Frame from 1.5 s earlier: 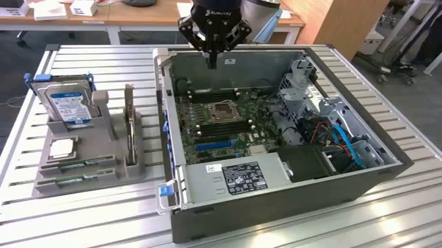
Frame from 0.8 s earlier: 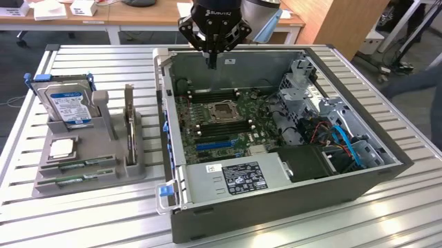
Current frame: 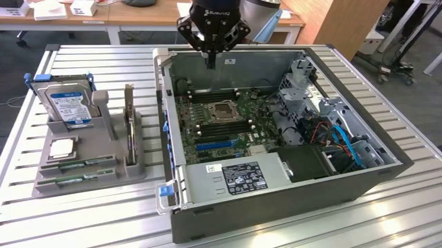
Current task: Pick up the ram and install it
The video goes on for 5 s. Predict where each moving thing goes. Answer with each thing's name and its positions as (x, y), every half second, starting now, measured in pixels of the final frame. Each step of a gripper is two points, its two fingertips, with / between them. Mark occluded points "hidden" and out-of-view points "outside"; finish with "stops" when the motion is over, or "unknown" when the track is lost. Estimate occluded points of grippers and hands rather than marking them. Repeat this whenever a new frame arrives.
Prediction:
gripper: (209, 66)/(209, 66) (207, 66)/(207, 66) (203, 67)/(203, 67) (200, 67)/(200, 67) (197, 67)/(197, 67) (195, 67)/(195, 67) (192, 67)/(192, 67) (188, 68)/(188, 68) (183, 68)/(183, 68) (179, 68)/(178, 68) (174, 68)/(174, 68)

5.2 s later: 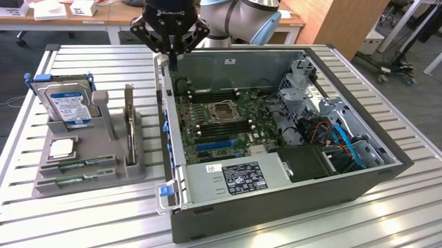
gripper: (173, 68)/(173, 68) (168, 69)/(168, 69) (163, 69)/(163, 69) (158, 70)/(158, 70) (152, 70)/(152, 70) (146, 70)/(146, 70) (141, 71)/(141, 71) (136, 71)/(136, 71) (130, 72)/(130, 72) (124, 73)/(124, 73) (117, 73)/(117, 73)

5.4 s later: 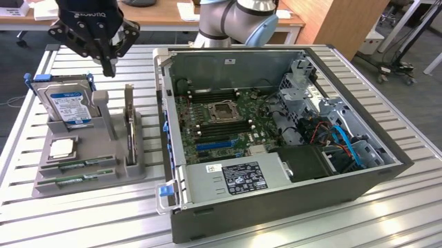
gripper: (112, 74)/(112, 74) (105, 74)/(105, 74) (99, 75)/(99, 75) (93, 75)/(93, 75) (87, 76)/(87, 76) (81, 76)/(80, 76) (75, 77)/(75, 77) (71, 77)/(71, 77) stops

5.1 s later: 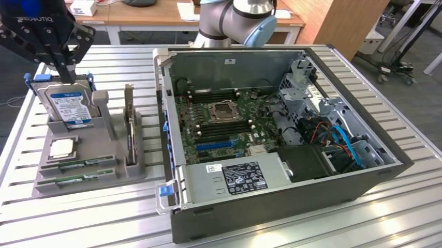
gripper: (71, 81)/(70, 81) (70, 84)/(70, 84) (69, 87)/(69, 87) (68, 90)/(68, 90) stops

